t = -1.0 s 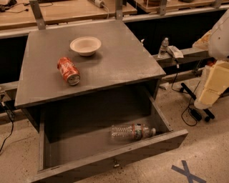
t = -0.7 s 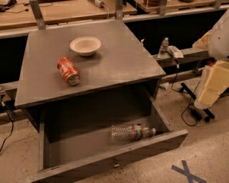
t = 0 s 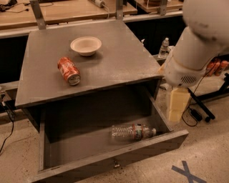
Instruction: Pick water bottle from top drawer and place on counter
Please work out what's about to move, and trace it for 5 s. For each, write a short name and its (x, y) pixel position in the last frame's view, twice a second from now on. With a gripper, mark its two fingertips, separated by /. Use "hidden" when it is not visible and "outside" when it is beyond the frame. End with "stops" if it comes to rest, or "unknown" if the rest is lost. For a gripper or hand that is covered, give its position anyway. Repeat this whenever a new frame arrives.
clear plastic water bottle: (133, 132) (133, 132) (133, 132) (133, 132) (133, 132) (133, 132) (133, 132) (133, 131) (133, 130) (133, 128) (132, 123)
robot gripper with yellow fingers: (173, 122)/(158, 72) (162, 132)/(148, 85) (157, 134)/(146, 88) (151, 131)/(144, 90) (144, 127)/(141, 92) (139, 126)/(139, 95) (136, 131)/(137, 101) (134, 136)/(136, 109) (134, 141)/(136, 119) (134, 137)/(135, 122) (133, 132)/(134, 118)

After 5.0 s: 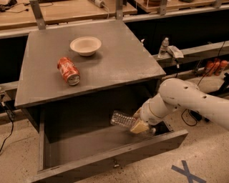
clear plastic water bottle: (132, 123) (135, 116) (140, 108) (142, 89) (137, 75) (129, 67) (125, 65) stops
robot gripper with yellow fingers: (133, 132)/(134, 118) (137, 125)/(136, 109) (142, 118)/(140, 100) (145, 98)/(141, 81) (140, 83)/(136, 67) (133, 75)/(128, 60) (128, 73)/(123, 58) (127, 73)/(121, 56) (128, 76)/(119, 54) (132, 83)/(119, 44) (133, 84)/(120, 43)

